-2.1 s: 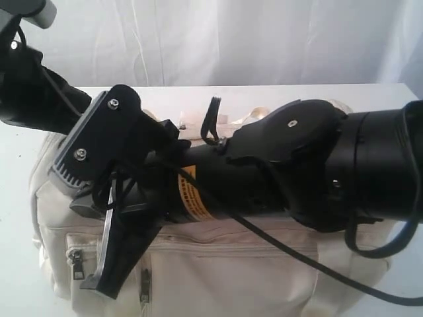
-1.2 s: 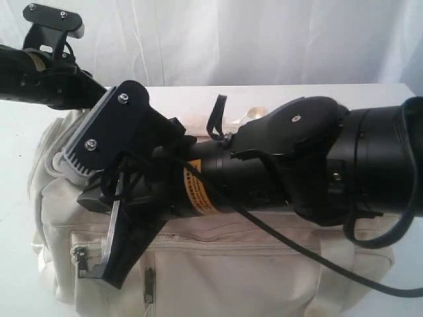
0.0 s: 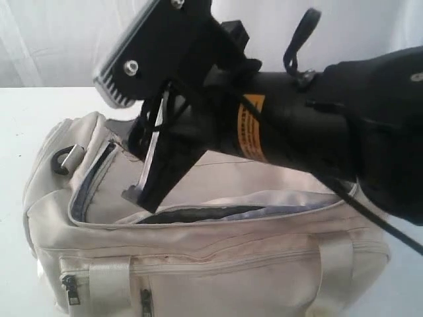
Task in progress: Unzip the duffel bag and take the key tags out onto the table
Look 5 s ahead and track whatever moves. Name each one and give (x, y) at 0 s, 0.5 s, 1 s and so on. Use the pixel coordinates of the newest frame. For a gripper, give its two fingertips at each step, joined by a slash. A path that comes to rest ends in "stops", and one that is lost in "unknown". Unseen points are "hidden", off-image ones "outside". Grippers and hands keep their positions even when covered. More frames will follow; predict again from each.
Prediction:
robot's left gripper: outside outside outside outside outside outside/(23, 187) (3, 181)/(38, 189) (5, 182)/(33, 188) (5, 187)/(30, 198) (4, 199)/(29, 213) (5, 218)/(29, 235)
robot's right gripper: (109, 129)/(141, 79) (125, 219)/(149, 173) (109, 236)/(134, 196) (149, 171)/(149, 170) (155, 108)/(155, 108) (248, 139)/(248, 139) (210, 245)/(220, 203) (205, 275)/(211, 218) (200, 243)/(201, 232) (201, 184)/(203, 175) (203, 117)/(204, 116)

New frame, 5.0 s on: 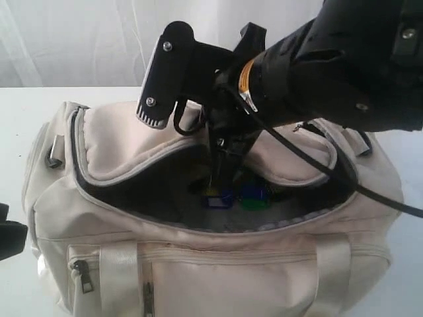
beige duffel bag: (211, 209) (212, 202) (214, 199) (217, 193) (218, 186) (218, 186) (218, 188) (218, 193) stops
robot's left gripper: (4, 216)/(29, 233) (5, 222)/(28, 240) (5, 221)/(28, 238) (5, 218)/(29, 235) (1, 218)/(26, 236) (2, 222)/(26, 240) (19, 197)/(44, 209) (26, 206)/(50, 218) (61, 126)/(84, 147) (134, 94)/(160, 117) (164, 99)/(181, 128)
robot's right gripper: (203, 122)/(204, 120) (203, 68)/(203, 67) (211, 50)/(213, 45) (207, 65)/(236, 38) (210, 20)/(226, 20) (236, 11)/(239, 13) (226, 48)/(248, 59) (215, 58)/(236, 72) (209, 64)/(229, 77) stops

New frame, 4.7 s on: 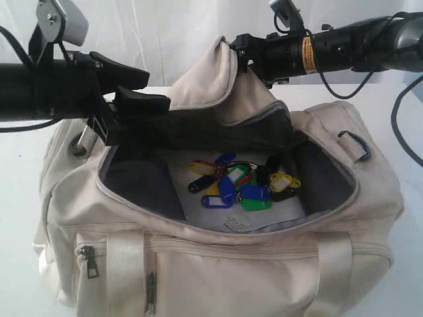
robot's left gripper: (148, 84)/(172, 106) (170, 110)/(187, 144) (184, 103)/(188, 110) (155, 57)/(158, 61) (135, 63)/(138, 66) (132, 61)/(141, 68) (124, 57)/(139, 68) (92, 41)/(122, 55) outside outside outside
robot's right gripper: (209, 63)/(229, 77) (210, 64)/(229, 77) (210, 64)/(229, 77) (221, 64)/(238, 77) (253, 28)/(263, 40) (238, 74)/(238, 74) (243, 113)/(243, 113) (266, 55)/(268, 56) (229, 82)/(237, 85) (199, 119)/(208, 109) (154, 146)/(170, 131)

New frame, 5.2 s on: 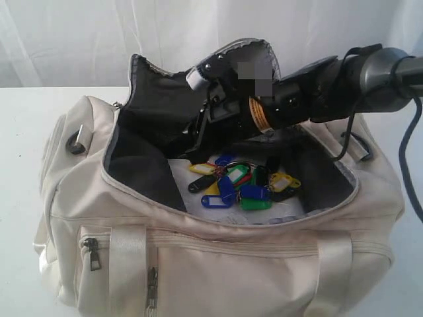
beige duffel bag: (217, 192) (217, 192) (217, 192) (217, 192) (217, 192) (217, 193) (217, 193) (217, 193) (217, 193) (176, 197) (99, 205)
bunch of colourful key tags: (243, 183) (242, 184) (242, 184) (242, 177) (243, 140) (243, 104) (335, 36) (407, 1) (418, 1) hidden (399, 131)
robot's left gripper: outside outside outside outside outside outside/(6, 120) (51, 140)/(91, 146) (112, 140)/(142, 144) (95, 123)/(99, 124) outside/(3, 85) outside
robot's right gripper: (159, 151)/(176, 133) (197, 175)/(213, 152) (190, 153)/(209, 132) (206, 188)/(228, 170) (214, 190)/(222, 184) (212, 94)/(216, 92) outside outside outside outside (377, 83)/(382, 81)

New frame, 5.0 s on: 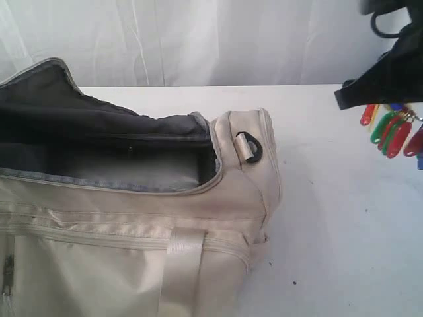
bunch of colourful key tags: (399, 131) (345, 171) (328, 192) (325, 210) stops
robot's left gripper: outside outside outside outside outside outside outside outside outside outside/(1, 243) outside
robot's right gripper: (377, 83)/(382, 81) (318, 138)/(322, 137) (299, 161)/(309, 157) (297, 142)/(326, 133) (361, 56)/(402, 44) outside outside outside outside stops

